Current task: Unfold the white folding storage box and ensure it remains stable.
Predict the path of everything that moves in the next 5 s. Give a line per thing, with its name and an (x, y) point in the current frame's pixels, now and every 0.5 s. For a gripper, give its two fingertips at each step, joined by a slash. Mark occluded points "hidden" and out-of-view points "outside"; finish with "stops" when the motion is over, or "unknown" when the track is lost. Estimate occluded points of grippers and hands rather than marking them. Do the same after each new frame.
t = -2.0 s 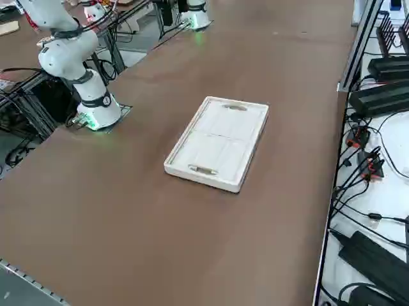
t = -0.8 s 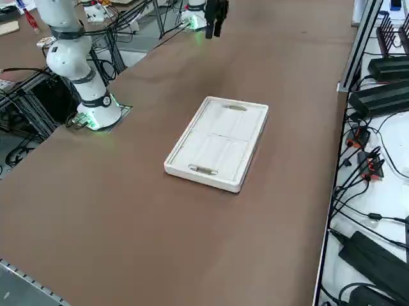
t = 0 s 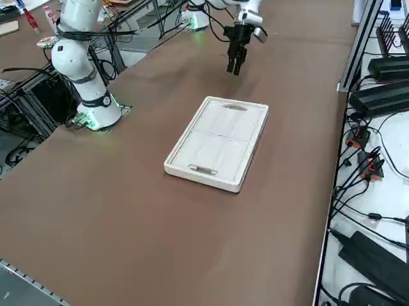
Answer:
gripper: (229, 71)/(236, 74) (233, 87)/(239, 91) (235, 92)/(240, 97) (236, 95)/(240, 100) (235, 98)/(238, 102) (235, 99)/(237, 103) (234, 102)/(236, 106) (234, 102)/(236, 106) (235, 103)/(236, 106) (235, 104)/(236, 105) (235, 98)/(236, 100)

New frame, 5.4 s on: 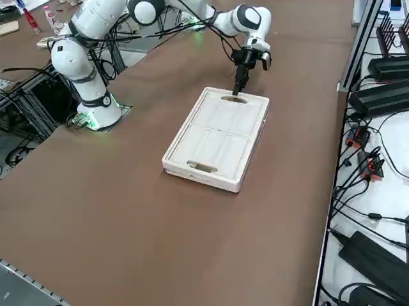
white folding storage box: (217, 139) (217, 137) (218, 134) (218, 132) (218, 131) (217, 131) (217, 129) (216, 127) (216, 125) stops
gripper: (235, 95)/(236, 97) (235, 90)/(237, 93) (237, 84)/(238, 87) (238, 82)/(240, 86) (238, 80)/(239, 84) (237, 76)/(238, 81) (236, 74)/(237, 79) (237, 70)/(238, 76) (237, 66)/(238, 72) stops

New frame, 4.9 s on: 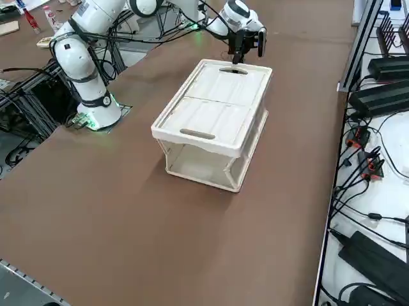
gripper: (235, 64)/(235, 71) (236, 63)/(237, 69) (237, 63)/(237, 69) (237, 62)/(237, 69) (237, 62)/(237, 69) (239, 54)/(239, 64) (239, 45)/(240, 58) (240, 36)/(239, 52) (238, 31)/(237, 41) (237, 39)/(236, 40) (236, 67)/(237, 65)

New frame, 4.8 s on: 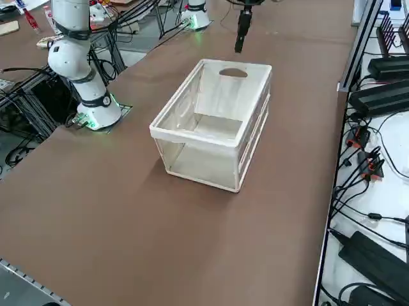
gripper: (237, 54)/(237, 52) (235, 78)/(235, 78) (234, 96)/(234, 96) (232, 104)/(232, 104) (230, 102)/(231, 102) (235, 96)/(236, 96) (236, 96)/(236, 96) (216, 114)/(216, 114) (204, 132)/(204, 132) (192, 153)/(192, 153) (187, 161)/(187, 160)

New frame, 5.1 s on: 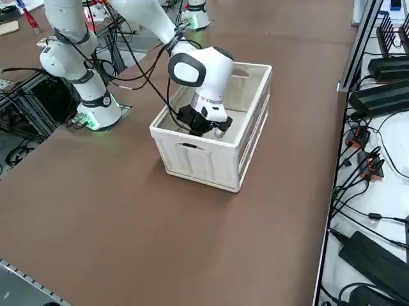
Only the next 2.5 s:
gripper: (187, 161)/(187, 161) (192, 149)/(192, 149) (200, 109)/(200, 108) (208, 72)/(209, 70) (203, 46)/(213, 36) (190, 29)/(205, 16)

